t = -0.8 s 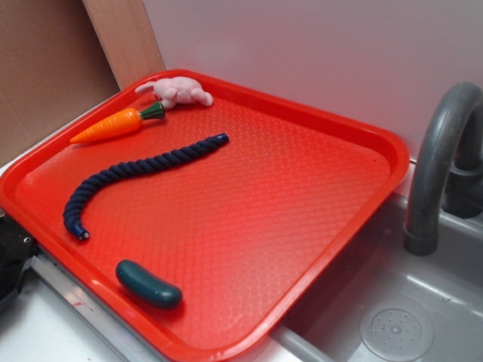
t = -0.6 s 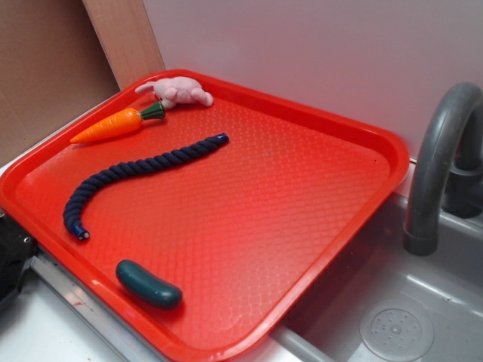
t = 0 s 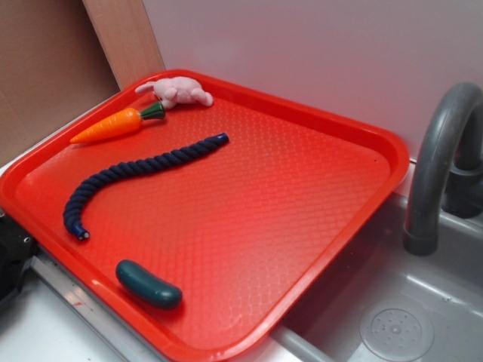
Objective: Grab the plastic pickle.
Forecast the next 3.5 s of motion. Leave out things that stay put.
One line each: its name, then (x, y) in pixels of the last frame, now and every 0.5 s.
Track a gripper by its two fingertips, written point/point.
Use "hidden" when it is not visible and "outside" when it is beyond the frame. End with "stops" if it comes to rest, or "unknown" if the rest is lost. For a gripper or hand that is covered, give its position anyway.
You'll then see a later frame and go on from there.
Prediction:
dark green plastic pickle: (148, 285) (148, 285) (148, 285) (148, 285) (163, 282) (182, 278) (137, 180) (83, 39)
robot's right gripper: outside (56, 54)/(27, 97) (127, 131)/(64, 173) (160, 234)/(90, 264) (158, 287)/(88, 313) (171, 304)/(126, 324) (135, 271)/(97, 291) (107, 71)/(88, 89)

